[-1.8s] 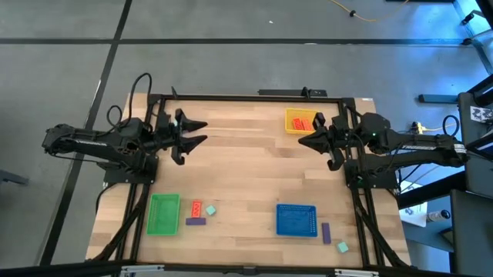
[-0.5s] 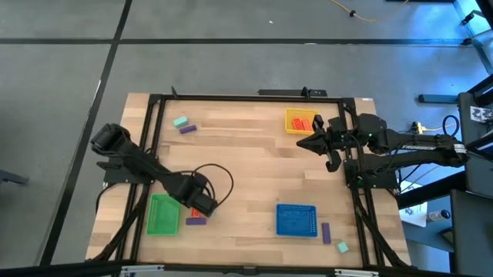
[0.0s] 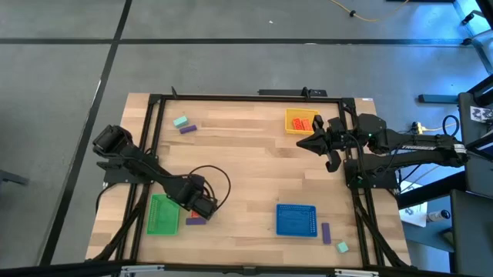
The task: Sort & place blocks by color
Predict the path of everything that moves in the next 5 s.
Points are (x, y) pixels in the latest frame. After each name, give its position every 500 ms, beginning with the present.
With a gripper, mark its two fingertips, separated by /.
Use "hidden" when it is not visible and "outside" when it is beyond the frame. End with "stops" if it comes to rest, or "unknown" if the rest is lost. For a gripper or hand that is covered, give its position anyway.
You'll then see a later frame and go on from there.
red toy brick: (196, 209) (196, 209) (196, 209) (196, 209) (196, 209) (196, 209) hidden (241, 126) (251, 133) stops
robot's left gripper: (191, 199)/(201, 202) (192, 202)/(202, 205) (192, 201)/(203, 204) (194, 202)/(204, 206) (195, 202)/(204, 205) (194, 199)/(200, 201) (198, 153)/(204, 157) (247, 110)/(249, 115) (254, 125)/(254, 131) stops
robot's right gripper: (297, 144)/(297, 144) (297, 144)/(297, 144) (297, 144)/(297, 144) (297, 144)/(297, 144) (297, 144)/(297, 144) (297, 144)/(297, 144) (297, 144)/(297, 144) (296, 142)/(296, 142) (282, 135)/(281, 134) (271, 143)/(269, 131) (256, 146)/(255, 133)

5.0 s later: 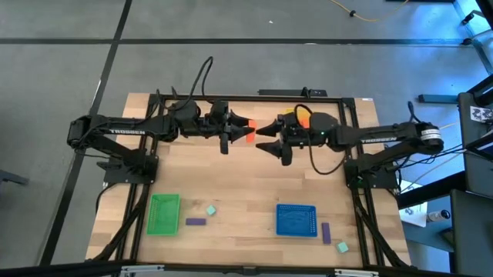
red toy brick: (251, 131) (251, 132) (251, 133) (251, 133) (251, 133) (251, 134) (251, 134) (262, 132) (283, 126) (300, 117) (300, 111)
robot's left gripper: (254, 123)/(254, 129) (254, 126)/(255, 131) (254, 126)/(255, 131) (254, 126)/(255, 131) (254, 125)/(255, 131) (254, 125)/(255, 131) (254, 126)/(254, 134) (244, 123)/(243, 132) (220, 118)/(221, 128) (214, 125)/(213, 135) (214, 124)/(214, 133)
robot's right gripper: (256, 146)/(255, 133) (249, 144)/(248, 130) (249, 143)/(248, 131) (249, 142)/(249, 132) (249, 142)/(248, 132) (246, 143)/(245, 137) (246, 145)/(245, 139) (250, 145)/(249, 139) (283, 134)/(283, 127) (294, 130)/(295, 124) (293, 110)/(297, 105)

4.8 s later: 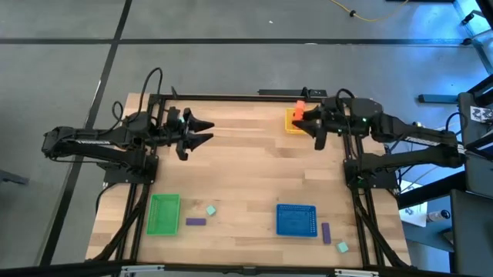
robot's left gripper: (214, 125)/(213, 134) (214, 124)/(214, 133) (213, 120)/(214, 129) (213, 120)/(214, 129) (213, 119)/(214, 127) (213, 119)/(214, 127) (213, 119)/(214, 127) (213, 121)/(214, 129) (214, 122)/(214, 131) (213, 120)/(214, 128) (202, 114)/(209, 120)
robot's right gripper: (292, 121)/(294, 115) (301, 118)/(307, 115) (301, 121)/(308, 120) (299, 127)/(306, 126) (298, 126)/(305, 125) (296, 124)/(303, 123) (302, 118)/(309, 116) (290, 126)/(293, 122) (293, 138)/(291, 130) stops

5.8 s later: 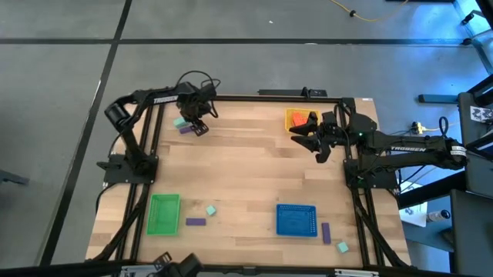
purple block: (188, 129) (188, 129) (188, 130) (189, 133) hidden (254, 136) (257, 148) (258, 150) (258, 150) (258, 150) (272, 147)
robot's left gripper: (190, 123)/(195, 130) (192, 125)/(196, 132) (194, 127)/(196, 131) (200, 128)/(201, 129) (238, 114)/(238, 115) (255, 127)/(256, 129) (256, 142)/(256, 144) (258, 145)/(258, 147) (258, 145)/(258, 147) (258, 144)/(258, 148) (244, 131)/(244, 139)
robot's right gripper: (291, 137)/(289, 130) (291, 137)/(289, 130) (291, 137)/(289, 130) (290, 139)/(289, 131) (291, 137)/(289, 131) (286, 152)/(283, 145) (267, 158)/(265, 149) (252, 158)/(251, 149) (252, 157)/(251, 150) (252, 156)/(251, 153) (268, 154)/(268, 151)

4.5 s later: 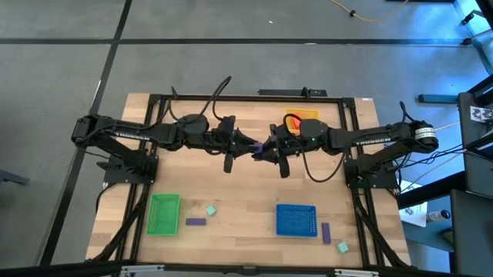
purple block: (258, 150) (272, 147) (285, 144) (294, 151) (295, 176) (296, 201) (296, 211) hidden hidden hidden hidden
robot's left gripper: (258, 144)/(258, 148) (244, 131)/(244, 139) (228, 132)/(227, 140) (222, 133)/(221, 141) stops
robot's right gripper: (252, 156)/(251, 153) (268, 154)/(268, 151) (288, 147)/(288, 144) (286, 145)/(286, 142) (283, 170)/(283, 168) (298, 217)/(298, 214) (295, 219)/(295, 216) (298, 220)/(298, 217) (297, 220)/(297, 214) (300, 224)/(300, 217) (303, 223)/(302, 215)

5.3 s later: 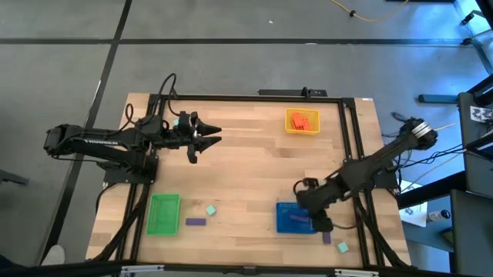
purple block: (196, 222) (196, 222) (196, 222) (196, 222) (196, 222) (196, 222) (196, 222) (197, 222) (197, 222) (195, 224) (202, 194)
robot's left gripper: (222, 130)/(222, 138) (222, 130)/(222, 138) (222, 132)/(222, 140) (222, 131)/(222, 140) (222, 132)/(222, 140) (208, 186)/(207, 195) (193, 220)/(191, 229) (194, 216)/(193, 225) (193, 216)/(192, 224) (192, 221)/(192, 224) (197, 213)/(196, 215)
robot's right gripper: (305, 217)/(303, 209) (265, 163)/(265, 155) (262, 141)/(261, 133) (267, 146)/(265, 139) stops

